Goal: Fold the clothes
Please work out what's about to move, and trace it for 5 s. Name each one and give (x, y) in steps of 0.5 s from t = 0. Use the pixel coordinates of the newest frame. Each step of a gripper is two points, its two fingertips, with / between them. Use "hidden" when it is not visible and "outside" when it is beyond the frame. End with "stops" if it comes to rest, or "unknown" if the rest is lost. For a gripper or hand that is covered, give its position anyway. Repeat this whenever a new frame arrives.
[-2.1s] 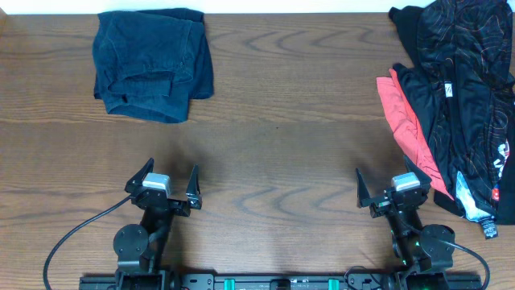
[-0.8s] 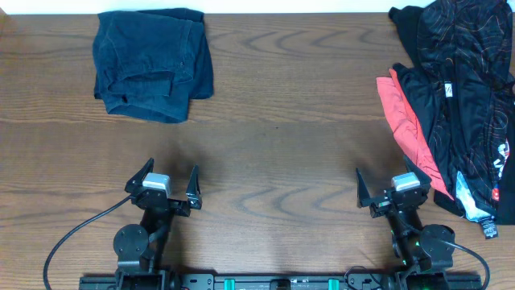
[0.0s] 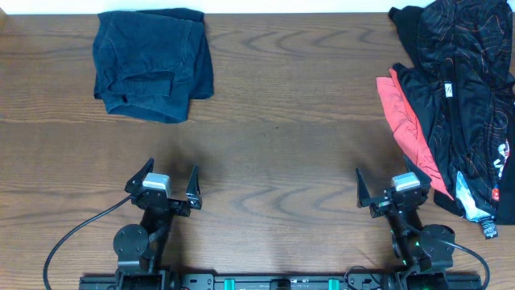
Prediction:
robot's right gripper: (358, 169)/(401, 156) (358, 169)/(401, 156) (358, 169)/(401, 156) (358, 169)/(401, 156) (358, 169)/(401, 156) (358, 169)/(401, 156) (358, 169)/(401, 156) (358, 169)/(401, 156) (358, 169)/(402, 156) (361, 167)/(406, 156) (365, 161)/(413, 149)

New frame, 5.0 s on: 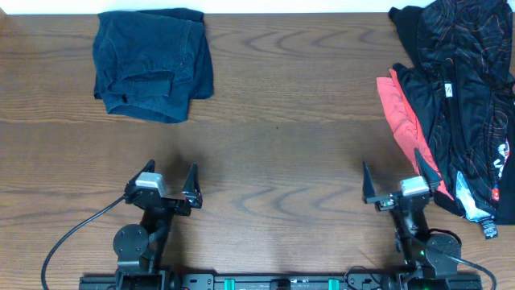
black patterned jersey: (465, 105) (465, 105) (465, 105) (465, 105) (465, 105) (465, 105) (465, 105) (464, 95) (420, 79) (370, 97) (320, 116)
robot's left gripper: (155, 162)/(195, 166) (135, 159)/(181, 161) (142, 140)/(185, 138) (159, 142)/(197, 140) (166, 143)/(202, 140) (166, 143)/(202, 140) (166, 143)/(202, 140) (166, 140)/(202, 138) (145, 131)/(184, 127) (106, 135)/(150, 125) (109, 139)/(151, 128)
robot's right gripper: (365, 161)/(413, 149) (388, 140)/(442, 132) (377, 101)/(426, 93) (434, 123)/(466, 141) (445, 138)/(472, 156) (444, 160)/(462, 173) (451, 167)/(451, 167) (451, 130)/(451, 130) (336, 108)/(336, 108) (249, 142)/(249, 142) (226, 107)/(226, 107)

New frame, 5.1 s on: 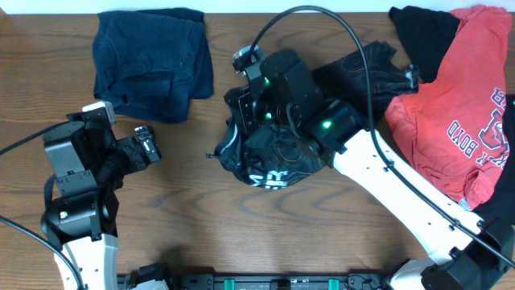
black patterned jersey: (310, 119) (285, 108) (254, 90) (270, 112) (286, 134) (288, 135) (290, 137) (291, 139) (291, 139) (291, 138) (286, 136)
robot's left gripper: (110, 140)/(152, 129) (112, 139)/(154, 129) (119, 137)/(160, 128) (135, 133)/(174, 130) (164, 129)/(201, 136) (201, 128)/(234, 146) (246, 134)/(273, 158) (271, 152)/(296, 178) (271, 152)/(301, 172) (283, 160)/(285, 161) (274, 131)/(275, 131)
robot's right gripper: (227, 99)/(227, 99) (237, 30)/(237, 30) outside (299, 17)/(299, 17) (335, 99)/(335, 99) (359, 110)/(363, 110) (371, 109)/(393, 110) (373, 108)/(396, 109) (374, 108)/(395, 109) (375, 108)/(394, 108) (371, 107)/(386, 108)

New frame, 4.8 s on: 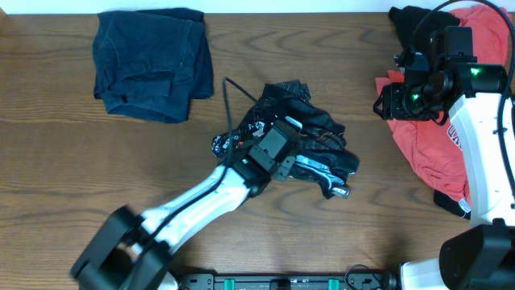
black patterned jersey: (290, 137) (282, 135) (274, 127) (264, 121) (264, 121) (263, 117) (264, 113) (296, 132) (393, 177) (394, 177) (385, 171)
robot's left gripper: (279, 148)/(279, 148) (266, 108)/(267, 109) (254, 76)/(255, 76) (240, 57)/(241, 57) (240, 58)/(241, 58) (229, 56)/(230, 56) (183, 53)/(184, 53) (100, 97)/(102, 97) (101, 126)/(103, 127) (216, 98)/(217, 98) (261, 112)/(262, 112)
robot's right gripper: (375, 108)/(393, 108) (347, 112)/(358, 111) (310, 125)/(323, 122) (291, 127)/(302, 113) (270, 136)/(277, 121) (272, 135)/(272, 135) (340, 74)/(340, 74) (434, 80)/(434, 80) (479, 104)/(479, 104) (428, 67)/(428, 67) (432, 43)/(432, 43)

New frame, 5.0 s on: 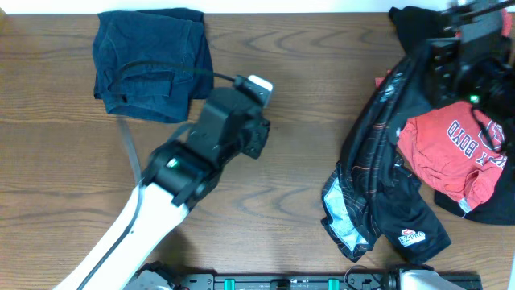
black patterned jersey: (385, 171) (395, 171) (405, 172) (409, 172) (409, 172) (409, 172) (400, 167) (350, 118) (338, 111) (310, 145) (322, 142)
robot's left gripper: (261, 112)/(262, 112) (286, 118)/(287, 118) (323, 143)/(325, 145) (331, 152)/(346, 169) (333, 146)/(348, 163) (345, 158)/(357, 173) (335, 157)/(336, 158) (226, 68)/(228, 68) (177, 68)/(178, 69) (118, 95)/(120, 95) (144, 74)/(145, 74)
robot's right gripper: (432, 43)/(432, 43) (508, 73)/(508, 73) (508, 88)/(508, 88) (505, 85)/(505, 85) (505, 84)/(505, 84) (505, 83)/(505, 83) (504, 82)/(504, 82) (502, 78)/(502, 78) (490, 76)/(490, 76) outside (513, 87)/(513, 87)

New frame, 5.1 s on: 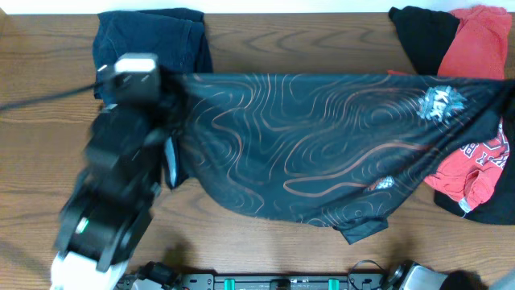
black patterned jersey: (323, 142) (303, 125) (296, 123) (294, 125) (292, 136) (291, 143) stops
robot's left gripper: (152, 71)/(153, 71) (172, 53)/(173, 53) (195, 47)/(196, 47) (193, 57)/(193, 57) (163, 78)/(164, 78) (168, 97)/(168, 97) (147, 109)/(180, 110) (112, 131)/(158, 125) (127, 146)/(163, 138) (149, 156)/(180, 155) (149, 159)/(177, 159)
robot's right gripper: (505, 83)/(505, 83) (430, 49)/(430, 49) (389, 43)/(389, 43) (381, 62)/(381, 62) (396, 81)/(396, 81) (385, 115)/(385, 115) (378, 102)/(397, 105) (408, 114)/(438, 115) (364, 166)/(388, 169) (348, 177)/(370, 178) (348, 176)/(368, 176)

